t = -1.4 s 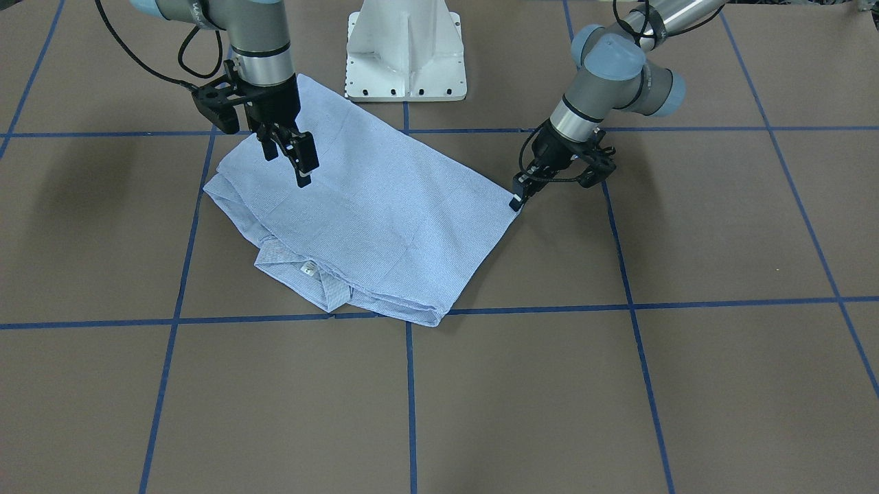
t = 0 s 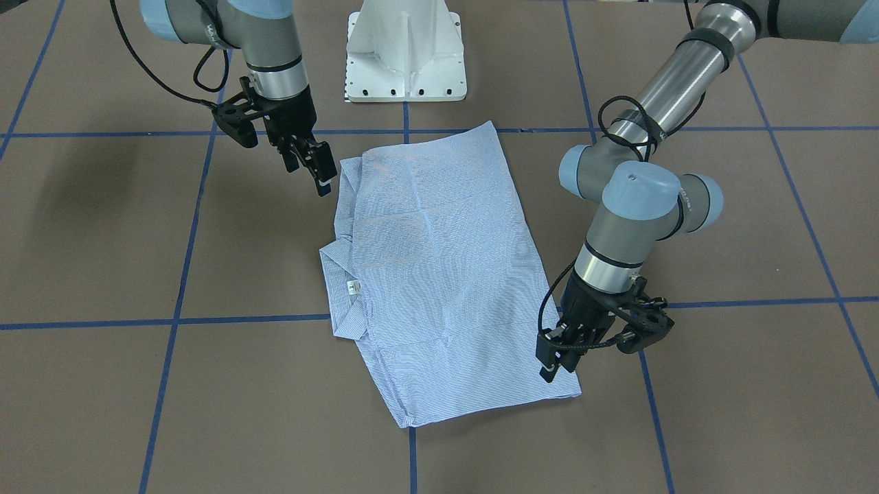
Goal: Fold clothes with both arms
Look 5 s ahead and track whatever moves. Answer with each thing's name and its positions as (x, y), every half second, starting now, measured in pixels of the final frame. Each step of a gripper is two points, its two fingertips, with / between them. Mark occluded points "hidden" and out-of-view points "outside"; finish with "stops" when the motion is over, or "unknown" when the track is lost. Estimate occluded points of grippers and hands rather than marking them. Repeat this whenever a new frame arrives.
robot's left gripper: (564, 372)/(550, 378) (588, 308)/(552, 319) (591, 302)/(554, 314) (592, 302)/(555, 314) (592, 302)/(555, 314) (592, 302)/(555, 314) (591, 302)/(555, 314) (590, 302)/(556, 315) (587, 287)/(556, 301) (546, 207)/(523, 219) (519, 161)/(500, 173)
robot's right gripper: (325, 193)/(295, 172) (351, 177)/(326, 157) (365, 156)/(345, 138) (367, 158)/(348, 141) (369, 164)/(351, 146) (372, 169)/(356, 153) (371, 173)/(355, 157) (369, 171)/(364, 166) (368, 166)/(367, 165) (369, 158)/(369, 157) (371, 151)/(371, 151)

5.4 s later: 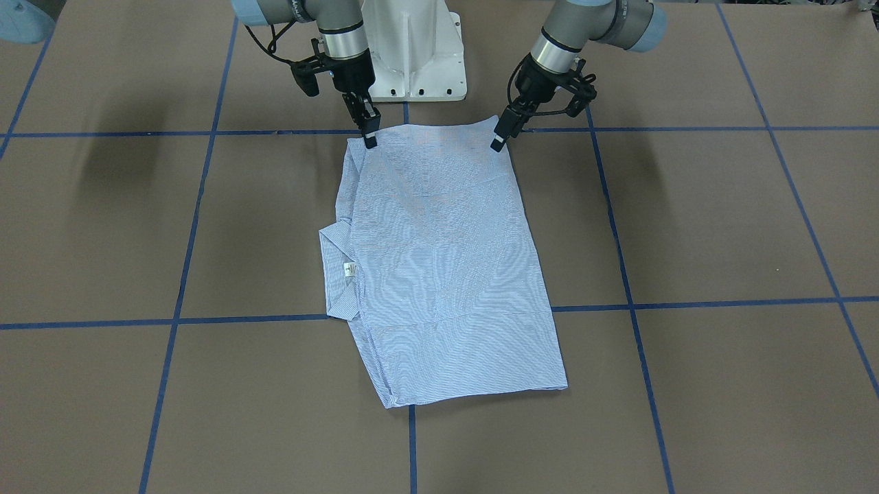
light blue striped shirt: (439, 268) (439, 266) (439, 264) (437, 258) (426, 230) (425, 235) (427, 256) (431, 273) (436, 284) (439, 290) (439, 294)
robot's left gripper: (509, 138)/(493, 151) (497, 127)/(485, 138) (493, 127)/(485, 135) (479, 114)/(479, 114) (469, 74)/(468, 74) (487, 74)/(487, 75) (500, 147)/(500, 147) (529, 232)/(528, 233) (547, 289)/(547, 289) (550, 312)/(549, 312) (583, 321)/(569, 335)
robot's right gripper: (371, 148)/(371, 147) (371, 147)/(371, 147) (372, 146)/(372, 145) (362, 141)/(361, 141) (343, 110)/(343, 109) (343, 128)/(343, 127) (357, 195)/(357, 194) (384, 285)/(384, 284) (402, 328)/(401, 326) (407, 353)/(401, 341) (400, 386)/(376, 348)

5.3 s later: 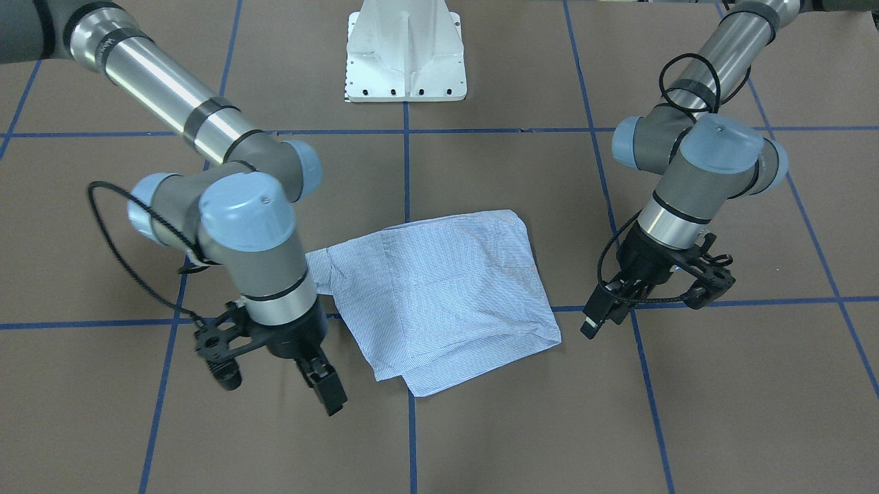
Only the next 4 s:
robot's left gripper: (611, 322)/(586, 335) (731, 302)/(686, 296) outside/(825, 262) outside outside outside outside outside outside
robot's right gripper: (339, 407)/(311, 367) (135, 403)/(96, 373) outside outside outside outside outside outside outside

